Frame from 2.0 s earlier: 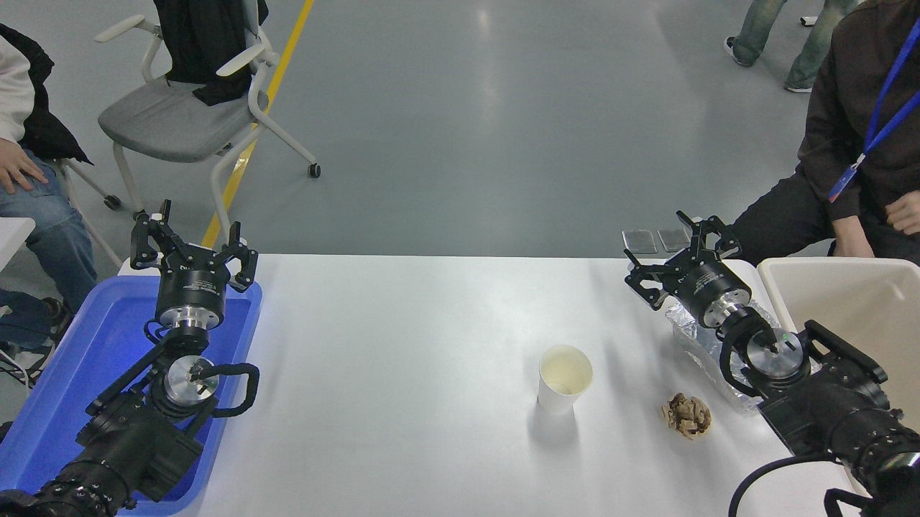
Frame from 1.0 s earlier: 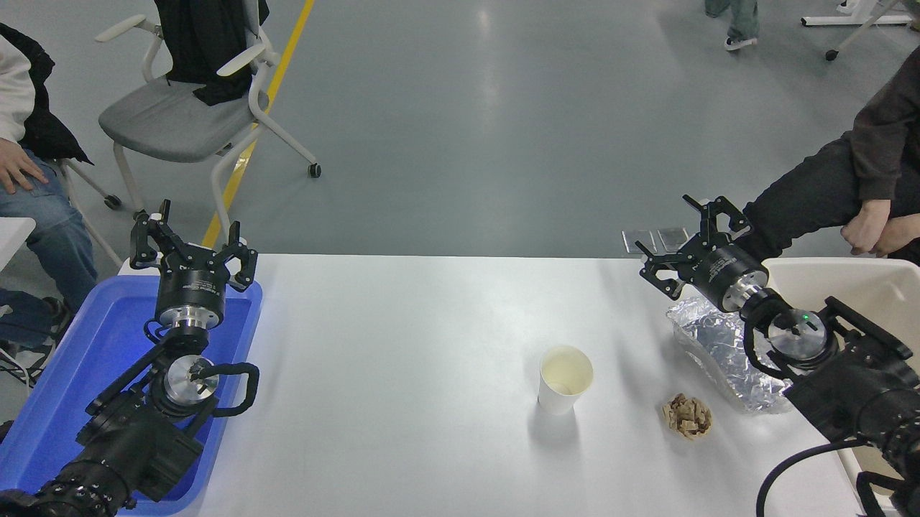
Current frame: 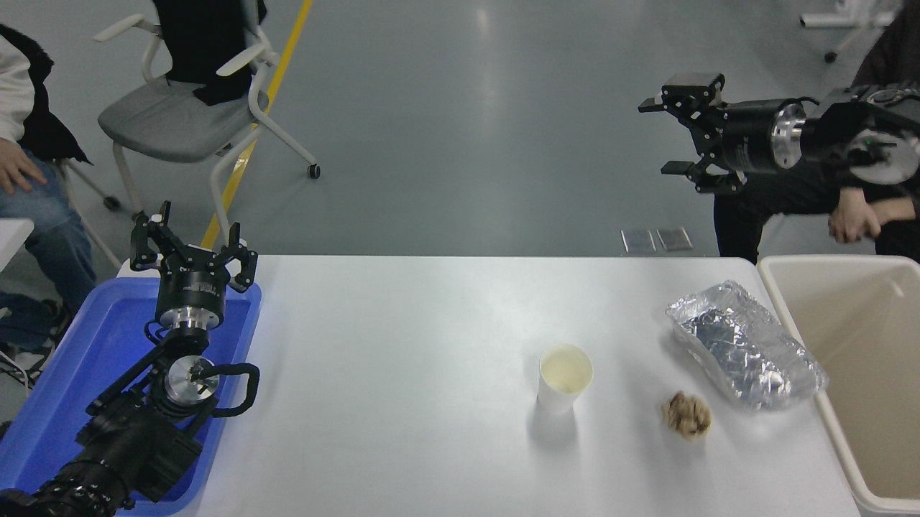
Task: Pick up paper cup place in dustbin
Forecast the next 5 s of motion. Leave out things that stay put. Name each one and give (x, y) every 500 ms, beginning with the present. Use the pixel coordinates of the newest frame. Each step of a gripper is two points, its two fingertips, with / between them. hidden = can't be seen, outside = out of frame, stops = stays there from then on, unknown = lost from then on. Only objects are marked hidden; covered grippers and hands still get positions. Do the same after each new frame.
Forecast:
robot's right gripper: (639, 112)/(670, 163) (671, 162)/(742, 176) (645, 288)/(729, 284) (634, 323)/(719, 311) (604, 310)/(680, 300) (520, 310)/(585, 301) (499, 305)/(561, 302) (499, 305)/(559, 305) (507, 323)/(567, 324) (524, 368)/(582, 363) (551, 375)/(608, 370)

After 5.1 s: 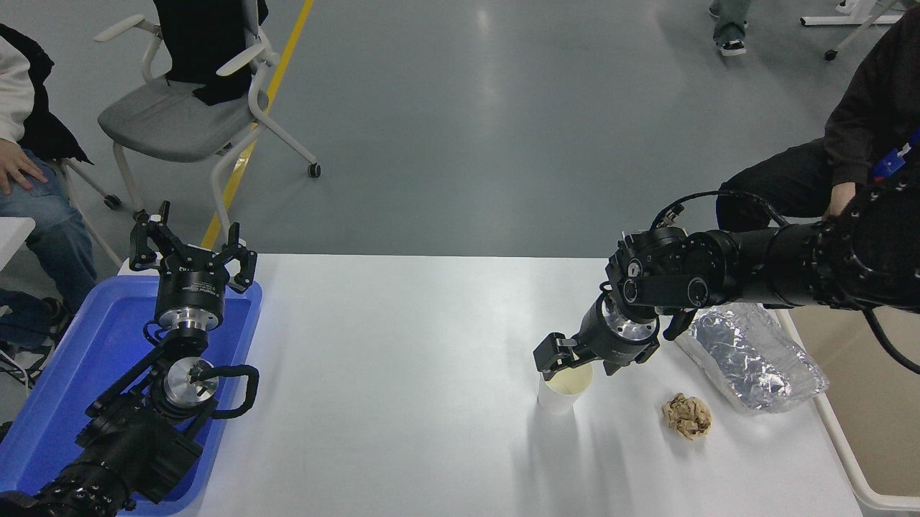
white paper cup: (563, 379) (563, 379) (565, 379) (568, 349) (595, 295) (621, 263) (670, 252) (814, 254) hidden (900, 335) (884, 356)
robot's right gripper: (553, 376)/(610, 370) (575, 382)/(594, 380) (587, 379)/(587, 379) (591, 342)/(591, 342) (625, 282)/(625, 282) (646, 257)/(646, 257) (705, 251)/(705, 251) (915, 264)/(915, 264) outside outside (881, 357)/outside

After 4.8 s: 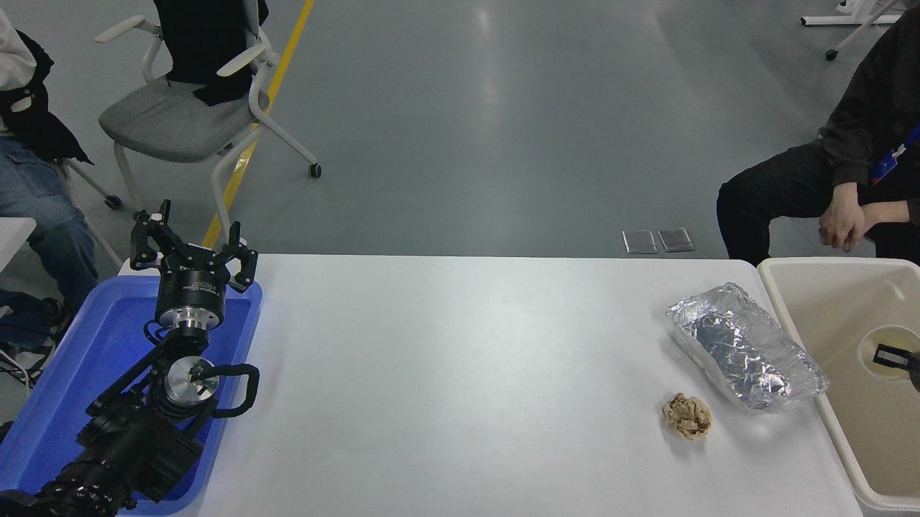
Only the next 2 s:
robot's right gripper: (884, 354)/outside (864, 351)/outside (825, 288)/(896, 301) (710, 271)/(776, 273) (598, 312)/(669, 304)

